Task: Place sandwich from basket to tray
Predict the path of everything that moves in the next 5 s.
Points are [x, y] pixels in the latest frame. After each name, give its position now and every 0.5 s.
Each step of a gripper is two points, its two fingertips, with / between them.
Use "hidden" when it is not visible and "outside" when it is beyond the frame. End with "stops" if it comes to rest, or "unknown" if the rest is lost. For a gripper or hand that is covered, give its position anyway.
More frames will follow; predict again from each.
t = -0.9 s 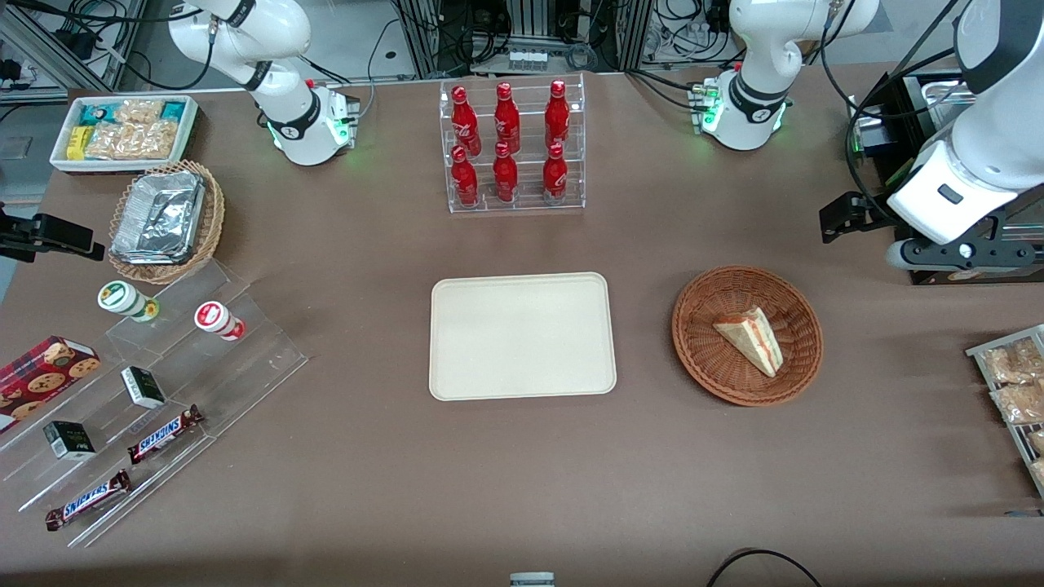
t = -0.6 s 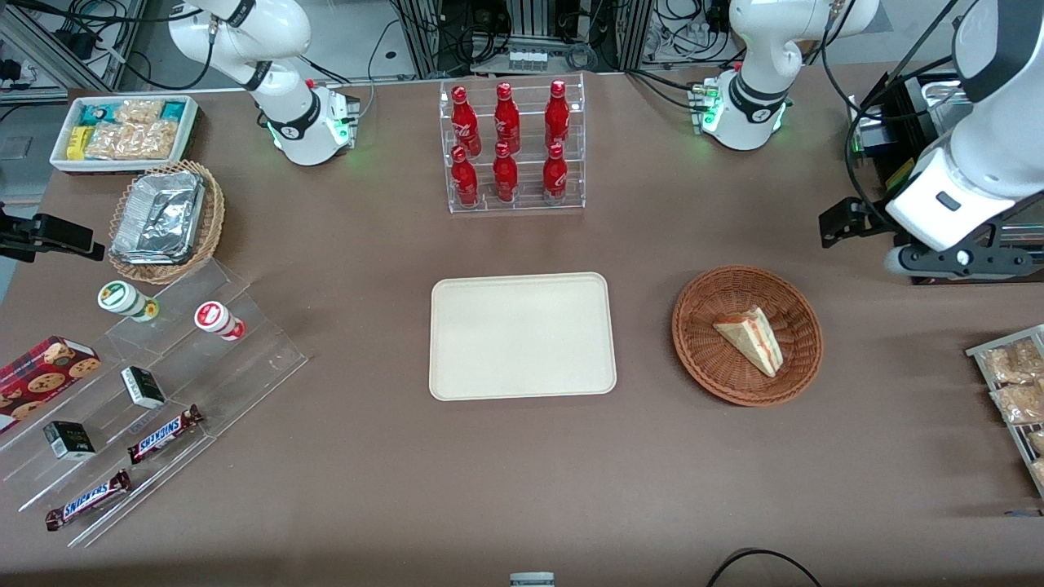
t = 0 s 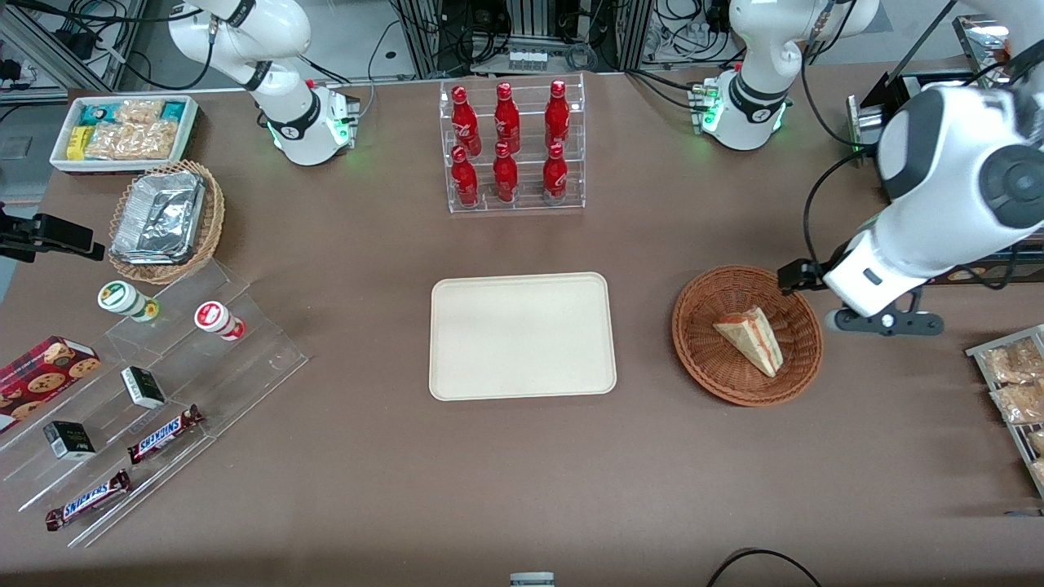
triangular sandwich: [752, 339] [752, 339] [752, 339] [752, 339] [752, 339] [752, 339] [752, 339] [761, 344] [715, 350] [624, 352] [560, 342]
gripper: [785, 291]/[843, 294] [753, 312]/[804, 310] [740, 319]/[786, 310] [743, 331]/[779, 308] [746, 334]/[771, 301] [740, 340]/[763, 307] [741, 337]/[756, 317] [755, 333]/[761, 326] [710, 329]/[717, 325] [614, 327]/[622, 325] [552, 321]/[560, 318]

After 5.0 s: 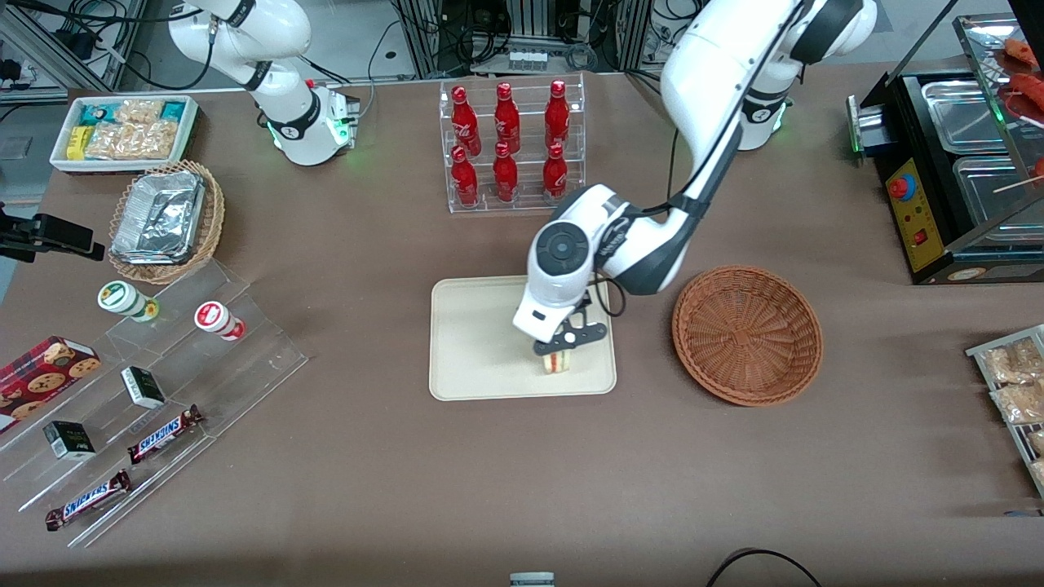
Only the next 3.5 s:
triangular sandwich: [555, 341] [532, 333] stops
gripper: [549, 320]/[557, 318] [523, 313]/[531, 311] [523, 322]/[535, 317] [503, 326]/[542, 310] [512, 307]/[561, 293] [606, 320]/[661, 309] [709, 323]/[767, 319] [804, 273]/[867, 277]

